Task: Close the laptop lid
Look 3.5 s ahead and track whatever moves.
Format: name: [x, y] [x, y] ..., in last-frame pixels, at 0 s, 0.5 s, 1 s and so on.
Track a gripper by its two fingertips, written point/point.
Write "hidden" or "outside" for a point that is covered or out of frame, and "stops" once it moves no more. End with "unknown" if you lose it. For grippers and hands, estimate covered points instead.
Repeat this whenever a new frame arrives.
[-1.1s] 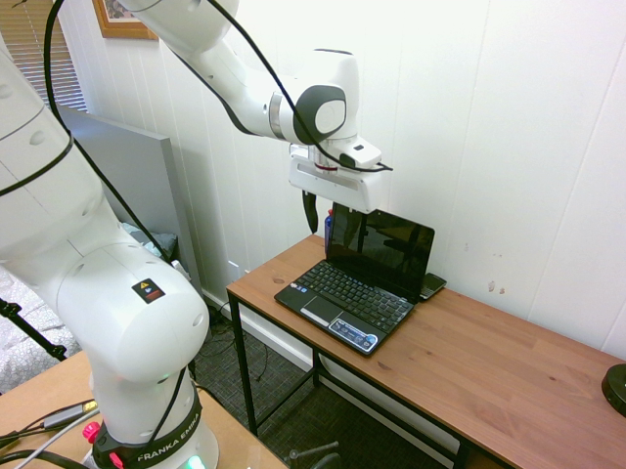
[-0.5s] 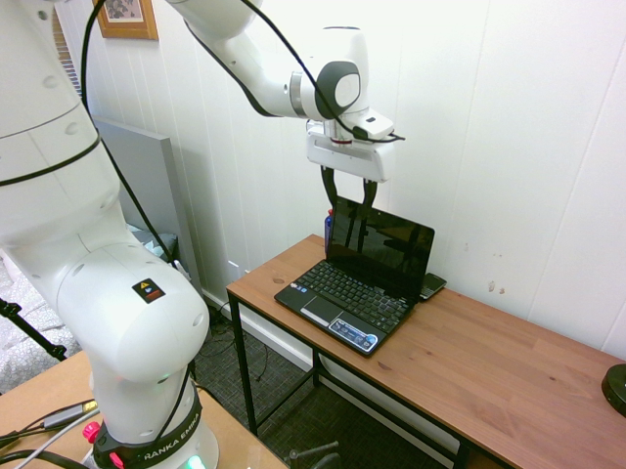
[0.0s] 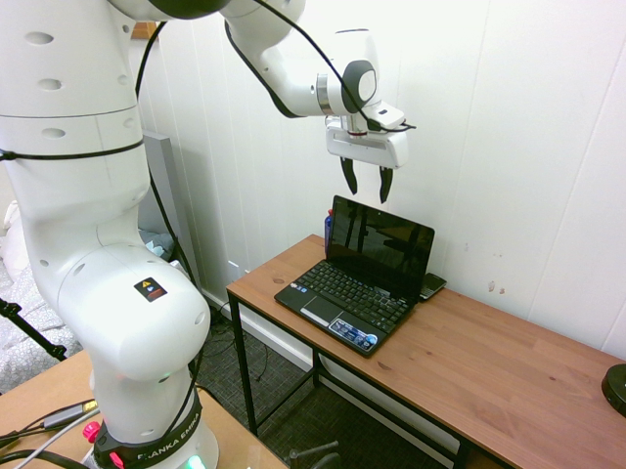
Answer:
black laptop lid: [379, 246] [379, 246] [379, 246] [379, 246] [379, 246] [379, 246] [371, 250] [355, 270]
gripper: [384, 199]/[358, 190] [399, 208]/[375, 198] [400, 217]/[378, 206] [394, 216]/[380, 209] [390, 215]/[384, 212] [384, 219]/[384, 219] [368, 234]/[368, 234] [355, 258]/[355, 258]

